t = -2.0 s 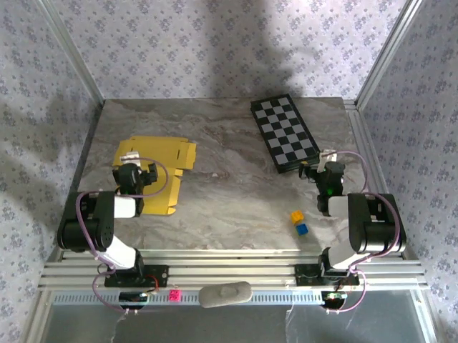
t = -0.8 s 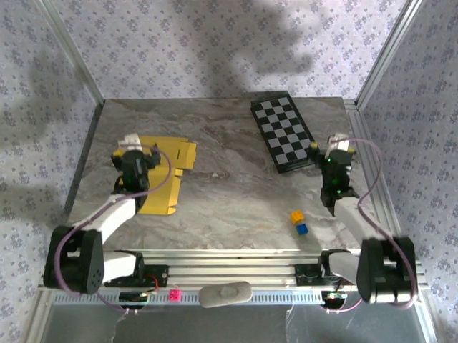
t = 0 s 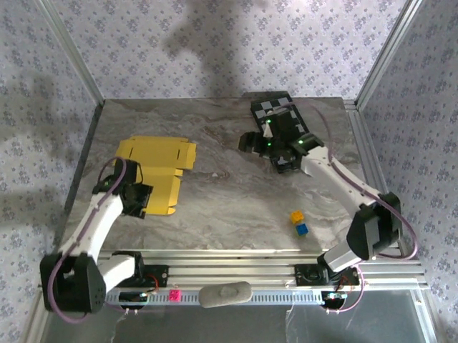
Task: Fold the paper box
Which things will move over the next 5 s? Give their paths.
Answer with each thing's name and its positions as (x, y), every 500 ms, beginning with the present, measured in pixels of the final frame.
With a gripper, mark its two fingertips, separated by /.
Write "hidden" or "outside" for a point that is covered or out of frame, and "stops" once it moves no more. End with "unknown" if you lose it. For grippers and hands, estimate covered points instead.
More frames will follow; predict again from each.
yellow paper box: (152, 174) (152, 174) (177, 171) (202, 168) (211, 167) (211, 166) (210, 166) (209, 163) (202, 149) (195, 133) (199, 132)
robot's left gripper: (144, 210)/(149, 195) (149, 171)/(155, 165) (210, 166)/(217, 159) (185, 162)/(193, 151) (195, 204)/(200, 190) (194, 198)/(199, 185) (192, 208)/(196, 194) (190, 190)/(191, 187) (179, 167)/(179, 167) (173, 124)/(173, 124) (178, 119)/(178, 119)
robot's right gripper: (242, 145)/(259, 150) (223, 163)/(235, 172) (243, 162)/(256, 171) (224, 159)/(235, 167) (219, 164)/(228, 172) (219, 164)/(228, 172) (219, 164)/(228, 171) (220, 163)/(228, 171) (219, 154)/(232, 161) (255, 140)/(269, 152) (249, 138)/(253, 161)

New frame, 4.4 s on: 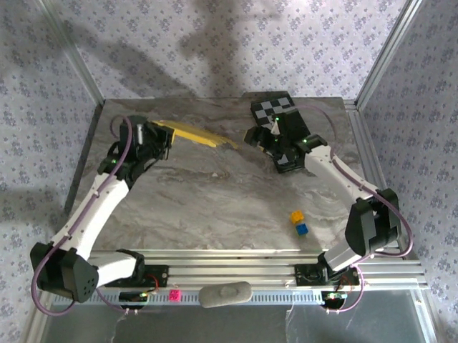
yellow paper box: (195, 134) (198, 132) (201, 131) (222, 128) (253, 124) (213, 134) (219, 144) (211, 152) (212, 155) (203, 145) (227, 161)
robot's left gripper: (173, 132)/(173, 132) (178, 119)/(178, 119) (181, 118)/(181, 118) (178, 126)/(178, 118) (167, 104)/(175, 95) (183, 99)/(198, 91) (159, 117)/(178, 105) (157, 139)/(169, 122) (165, 134)/(166, 131) (166, 114)/(166, 114) (209, 113)/(209, 113)
robot's right gripper: (247, 139)/(261, 148) (251, 138)/(257, 160) (242, 137)/(240, 160) (238, 140)/(238, 140) (243, 97)/(244, 97) (221, 126)/(222, 126) (210, 137)/(210, 137) (199, 147)/(199, 147) (197, 151)/(197, 150) (192, 146)/(210, 129) (260, 100)/(279, 110)

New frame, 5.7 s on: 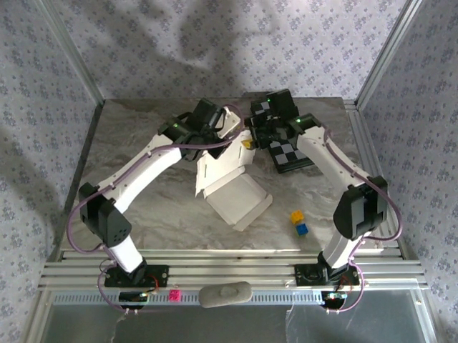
yellow paper box: (231, 179) (230, 179) (229, 179) (227, 178) (226, 177) (224, 172) (224, 171) (225, 170) (226, 171) (229, 173) (231, 174)
robot's left gripper: (223, 142)/(223, 142) (221, 140)/(221, 140) (222, 141)/(222, 141) (221, 142)/(221, 142) (207, 131)/(221, 141) (186, 124)/(193, 112) (195, 143)/(199, 131) (194, 140)/(198, 127) (202, 143)/(206, 130) (204, 141)/(208, 127) (199, 137)/(203, 123)
robot's right gripper: (239, 128)/(243, 141) (230, 135)/(234, 146) (232, 134)/(236, 147) (230, 136)/(233, 144) (233, 139)/(233, 139) (233, 131)/(233, 131) (233, 132)/(233, 132) (233, 131)/(233, 131) (233, 131)/(233, 131) (238, 134)/(238, 134) (243, 137)/(243, 137)

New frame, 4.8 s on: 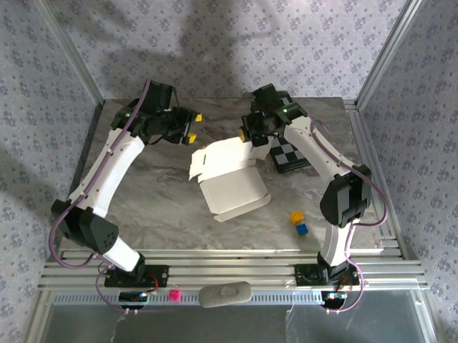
yellow paper box: (231, 174) (232, 174) (233, 173) (234, 173) (233, 174) (232, 174) (232, 170) (232, 165) (233, 160) (234, 157) (238, 155)
robot's left gripper: (195, 135)/(199, 121) (204, 141)/(209, 127) (207, 147)/(213, 134) (211, 150)/(217, 138) (213, 147)/(215, 143) (209, 145)/(209, 144) (166, 160)/(170, 154) (180, 183)/(183, 179) (196, 169)/(199, 165) (197, 164)/(201, 157) (201, 169)/(208, 162)
robot's right gripper: (242, 137)/(242, 137) (243, 137)/(243, 137) (244, 136)/(244, 136) (244, 136)/(244, 137) (244, 137)/(244, 137) (242, 138)/(242, 139) (246, 130)/(246, 130) (246, 124)/(246, 124) (246, 123)/(246, 123) (248, 118)/(248, 118) (253, 120)/(253, 120)

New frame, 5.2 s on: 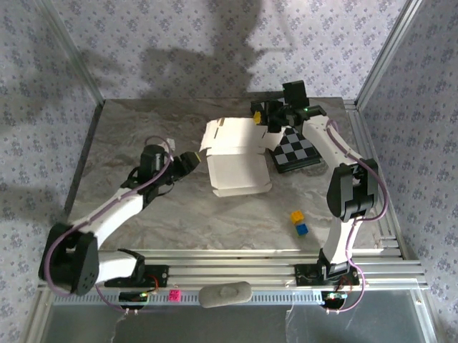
yellow paper box: (239, 154) (240, 160) (241, 162) (239, 164) (233, 169) (229, 172) (227, 170) (227, 164) (223, 159) (218, 153) (217, 152)
robot's left gripper: (190, 165)/(198, 159) (183, 154)/(195, 155) (194, 154)/(207, 159) (198, 157)/(199, 157) (190, 161)/(190, 161) (179, 165)/(195, 162) (158, 173)/(165, 172) (165, 179)/(172, 178) (179, 181)/(188, 181) (169, 181)/(178, 180) (163, 178)/(174, 178)
robot's right gripper: (255, 119)/(255, 119) (250, 123)/(250, 123) (247, 125)/(247, 125) (243, 126)/(243, 127) (234, 136)/(234, 136) (230, 134)/(230, 134) (218, 134)/(218, 135) (214, 140)/(214, 141) (218, 148)/(218, 148) (209, 128)/(209, 128) (206, 130)/(206, 130)

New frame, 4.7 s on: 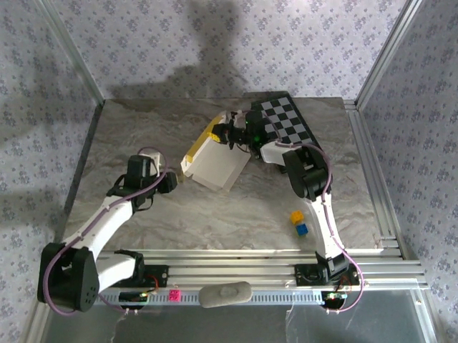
yellow paper box: (217, 152) (218, 152) (218, 150) (220, 149) (220, 149) (218, 148) (215, 145) (213, 142) stops
robot's left gripper: (164, 180)/(174, 178) (168, 175)/(179, 177) (179, 166)/(189, 170) (185, 166)/(194, 170) (188, 165)/(199, 170) (161, 168)/(171, 170) (167, 167)/(174, 168) (171, 150)/(178, 153) (178, 146)/(185, 150) (182, 144)/(189, 148) (182, 140)/(190, 144)
robot's right gripper: (208, 132)/(208, 132) (206, 130)/(206, 130) (205, 129)/(205, 129) (205, 128)/(205, 128) (205, 127)/(205, 127) (204, 127)/(204, 127) (208, 120)/(208, 120) (209, 118)/(209, 118) (209, 114)/(209, 114) stops

